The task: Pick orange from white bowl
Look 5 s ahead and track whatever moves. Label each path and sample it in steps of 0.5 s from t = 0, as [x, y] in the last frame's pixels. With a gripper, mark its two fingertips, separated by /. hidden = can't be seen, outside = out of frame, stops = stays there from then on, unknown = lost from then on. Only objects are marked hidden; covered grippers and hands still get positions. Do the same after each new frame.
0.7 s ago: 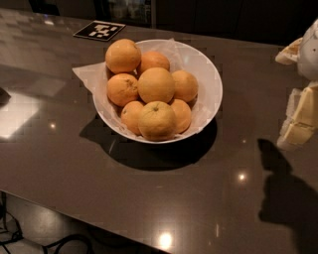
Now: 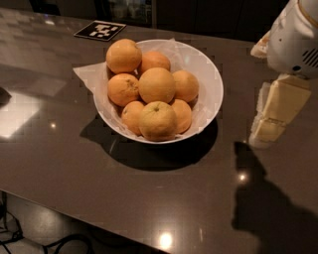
white gripper with yellow fingers: [257, 144]/[253, 53] [238, 142]/[232, 47] [214, 131]/[216, 43] [195, 120]/[207, 40] [191, 116]/[208, 35] [162, 105]/[180, 33] [143, 98]/[163, 35] [144, 95]/[167, 45] [146, 93]/[171, 54] [148, 93]/[174, 61] [147, 96]/[173, 65]

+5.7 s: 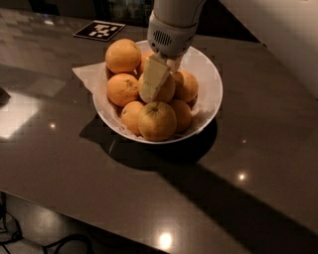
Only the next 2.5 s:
yellowish orange: [157, 86] [157, 86] [158, 85] [157, 82] [156, 73] [159, 69]
white gripper with yellow fingers: [147, 100]/[171, 71] [148, 99]/[170, 73] [149, 98]/[170, 72] [149, 96]/[168, 69] [150, 89]/[166, 59] [155, 88]/[169, 54]

